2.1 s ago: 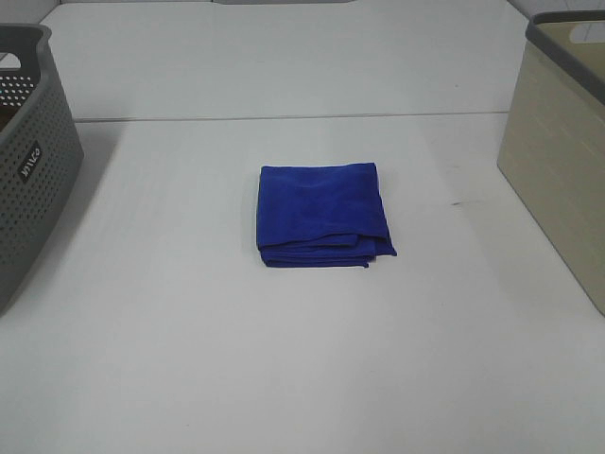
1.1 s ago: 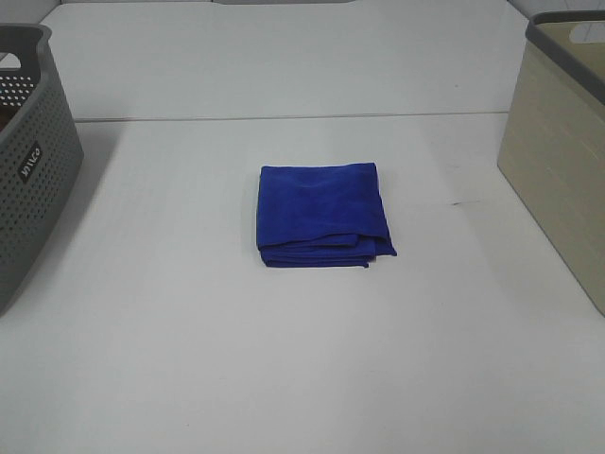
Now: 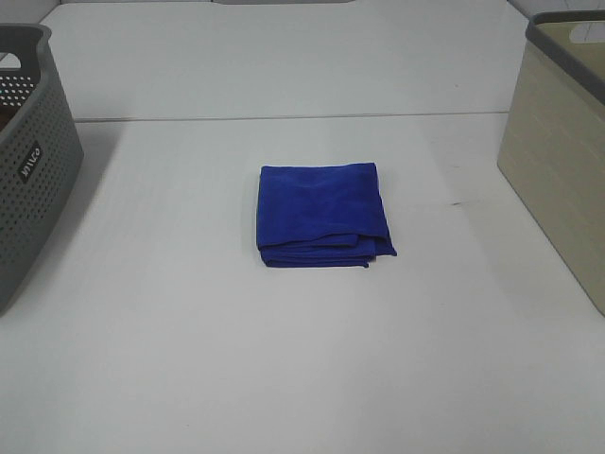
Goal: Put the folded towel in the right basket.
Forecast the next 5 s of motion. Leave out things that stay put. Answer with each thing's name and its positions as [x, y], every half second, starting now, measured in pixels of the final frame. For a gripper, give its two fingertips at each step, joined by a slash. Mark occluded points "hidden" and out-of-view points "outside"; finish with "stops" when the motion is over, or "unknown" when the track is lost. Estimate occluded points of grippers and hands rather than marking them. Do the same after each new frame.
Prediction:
folded blue towel: [323, 215] [323, 215] [323, 215] [323, 215] [323, 215] [323, 215] [323, 215] [323, 215] [292, 215] [273, 182] [302, 110]
black gripper: outside outside outside outside [415, 77]/[503, 108] [373, 131]/[449, 161] [351, 179]/[416, 204] [347, 192]/[410, 216] [317, 203]/[358, 217] [296, 170]/[315, 174] [313, 77]/[329, 81]

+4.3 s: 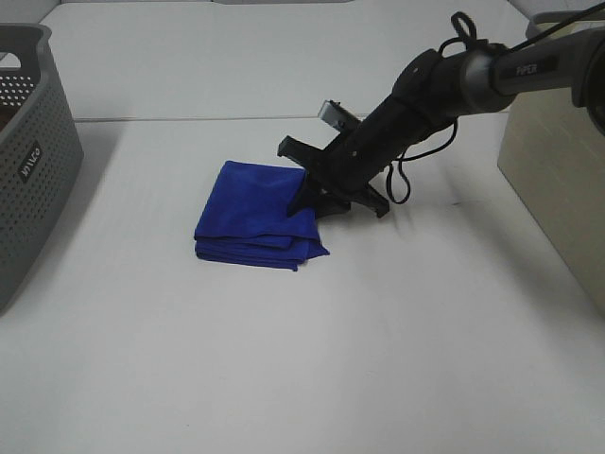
folded blue towel: [260, 216] [289, 144] [369, 39] hidden hidden hidden hidden hidden hidden hidden hidden
black gripper: [288, 214]/[308, 218] [305, 120]/[322, 124] outside outside outside outside outside outside outside outside outside

